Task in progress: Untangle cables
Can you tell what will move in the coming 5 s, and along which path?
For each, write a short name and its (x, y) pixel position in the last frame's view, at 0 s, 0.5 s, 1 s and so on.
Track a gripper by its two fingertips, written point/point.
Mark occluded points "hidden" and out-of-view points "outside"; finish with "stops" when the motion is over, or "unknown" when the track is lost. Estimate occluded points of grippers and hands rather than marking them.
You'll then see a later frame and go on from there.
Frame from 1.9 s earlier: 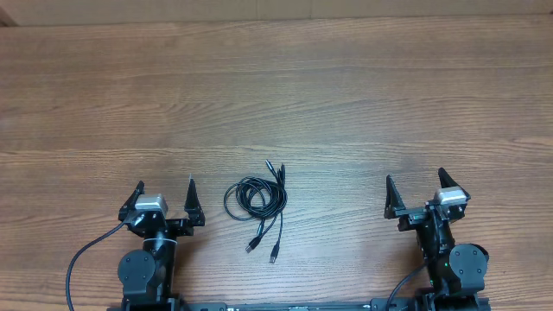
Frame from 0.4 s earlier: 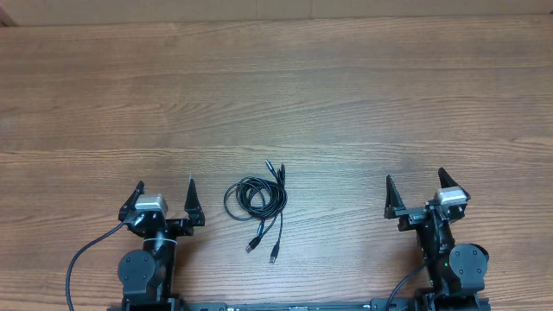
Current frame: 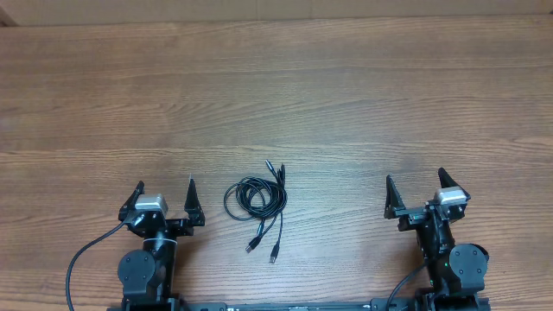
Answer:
robot's left gripper: (146, 183)/(191, 181) (146, 183)/(191, 181) (146, 183)/(191, 181) (151, 182)/(196, 182) (153, 186)/(199, 187) (154, 174)/(200, 176) (158, 158)/(205, 164) (164, 157)/(210, 167) (189, 167)/(230, 182) (193, 171)/(233, 184) (200, 172)/(239, 185)

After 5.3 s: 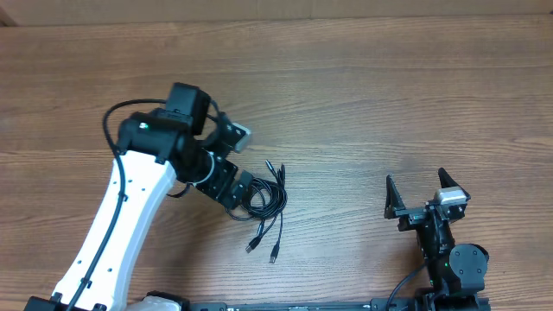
tangled black cable bundle: (260, 202) (260, 202) (260, 202) (260, 202) (260, 202) (260, 202) (260, 202) (260, 202) (260, 202) (257, 204) (262, 182)
robot's left gripper: (216, 174)/(250, 196) (229, 166)/(256, 197) (233, 168)/(258, 196) (233, 175)/(257, 201) (235, 176)/(259, 201) (236, 183)/(259, 207) (236, 175)/(260, 200) (230, 173)/(257, 197) (227, 175)/(254, 199) (242, 189)/(243, 189) (240, 171)/(240, 172)

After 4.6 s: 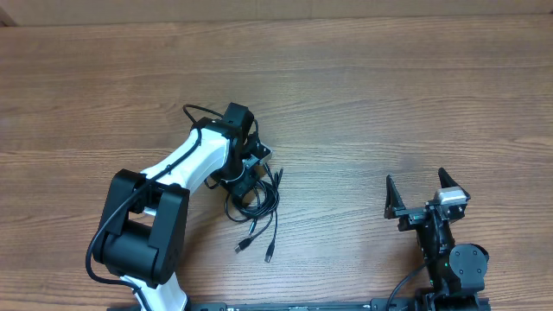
tangled black cable bundle: (257, 204) (263, 177) (270, 158) (289, 143) (319, 141) (314, 141) (310, 142) (312, 145) (313, 142) (328, 142) (337, 144)
robot's left gripper: (242, 190)/(242, 190) (244, 159)/(244, 159) (257, 139)/(257, 139) (255, 126)/(255, 127) (298, 134)/(298, 134) (291, 132)/(291, 132) (285, 140)/(286, 140) (274, 144)/(275, 144) (279, 149)/(280, 149) (297, 150)/(298, 150) (319, 152)/(320, 151)
robot's right gripper: (391, 176)/(438, 170) (391, 176)/(438, 170) (391, 176)/(438, 170) (394, 175)/(442, 170) (394, 173)/(434, 172) (378, 185)/(413, 175) (391, 179)/(431, 173) (386, 153)/(418, 159) (361, 157)/(377, 160) (352, 166)/(368, 162) (354, 163)/(366, 162)

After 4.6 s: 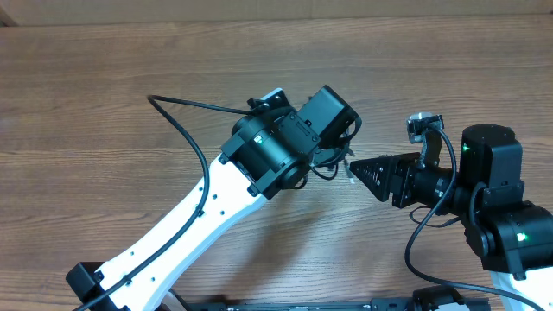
tangled black cable bundle: (332, 143) (339, 144) (346, 146) (351, 148) (349, 151) (348, 153) (346, 152) (346, 147) (354, 144) (357, 147) (356, 149)
robot's left gripper: (303, 150)/(303, 150) (320, 152)/(320, 152) (328, 150)/(328, 150) (329, 150)/(329, 150) (325, 152)/(326, 152) (320, 158)/(320, 157) (314, 156)/(315, 155) (317, 145)/(318, 145) (325, 142)/(325, 142) (332, 144)/(332, 144) (324, 147)/(324, 147)
robot's right gripper: (353, 166)/(369, 162) (355, 162)/(365, 161) (358, 159)/(365, 159) (363, 159)/(363, 159) (363, 157)/(363, 157) (371, 157)/(371, 157) (385, 159)/(385, 159) (371, 157)/(378, 158) (358, 160)/(370, 159) (358, 160)/(369, 159) (362, 160)/(376, 160)

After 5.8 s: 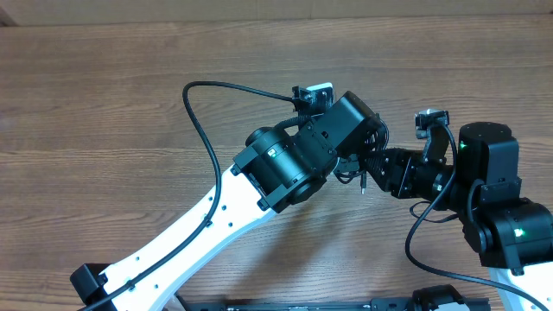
robot's right gripper: (362, 157)/(375, 157) (360, 158)/(373, 159) (362, 158)/(376, 159) (362, 158)/(376, 159) (362, 158)/(376, 159) (370, 160)/(385, 162) (367, 159)/(382, 161) (361, 158)/(378, 159) (360, 158)/(376, 159) (356, 159)/(371, 160) (354, 161)/(369, 161)

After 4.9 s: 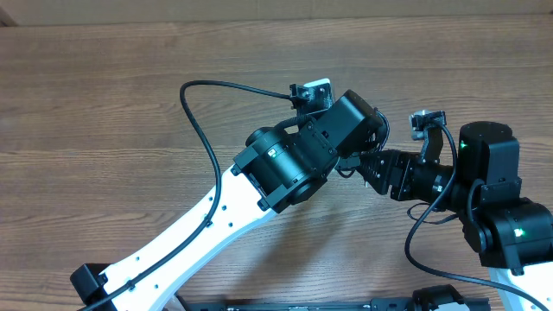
tangled black cable bundle: (362, 142) (359, 143) (362, 143) (362, 143) (362, 144) (353, 152) (344, 162) (347, 162) (351, 160) (350, 158) (350, 155)
robot's left gripper: (334, 140)/(334, 139) (331, 141)/(331, 141) (333, 143)/(333, 143) (334, 142)/(334, 142) (335, 145)/(335, 145) (302, 161)/(303, 160) (295, 160)/(296, 160) (297, 161)/(298, 161) (311, 148)/(312, 147) (317, 140)/(317, 140) (308, 137)/(308, 137)
robot's right gripper: (354, 161)/(369, 161) (354, 161)/(368, 161) (353, 160)/(367, 160) (355, 160)/(364, 160) (359, 160)/(359, 160) (359, 162)/(359, 162) (363, 162)/(363, 162) (370, 164)/(370, 164) (379, 164)/(379, 164) (381, 163)/(381, 163) (367, 162)/(367, 162)

